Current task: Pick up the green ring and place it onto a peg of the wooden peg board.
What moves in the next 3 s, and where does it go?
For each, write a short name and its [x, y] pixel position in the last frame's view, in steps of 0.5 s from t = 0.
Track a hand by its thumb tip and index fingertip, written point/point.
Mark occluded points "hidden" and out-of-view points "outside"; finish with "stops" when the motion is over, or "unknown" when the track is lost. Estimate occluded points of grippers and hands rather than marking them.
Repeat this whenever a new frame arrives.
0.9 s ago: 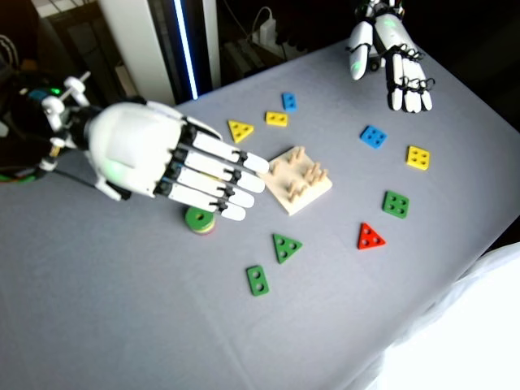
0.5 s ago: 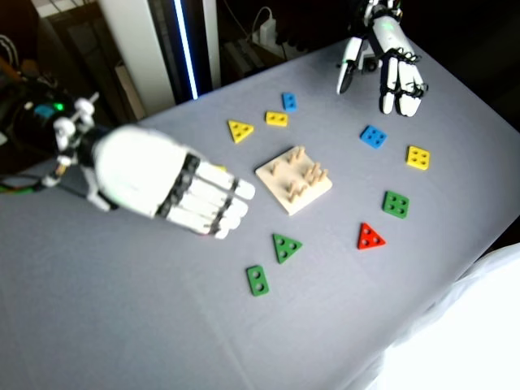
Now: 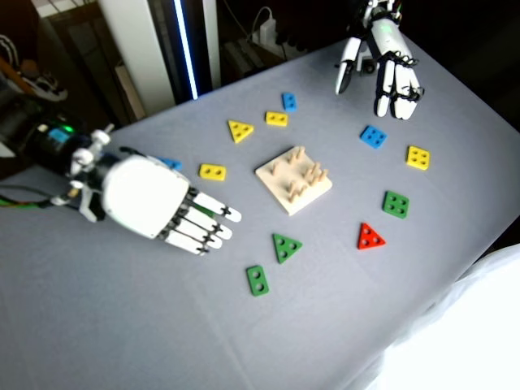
left robot hand: [187, 200]/[240, 218] [190, 208]/[227, 222] [222, 183]/[251, 193] [254, 157]/[276, 164] [275, 147]/[292, 153] [282, 144]/[300, 154] [284, 141]/[306, 152]

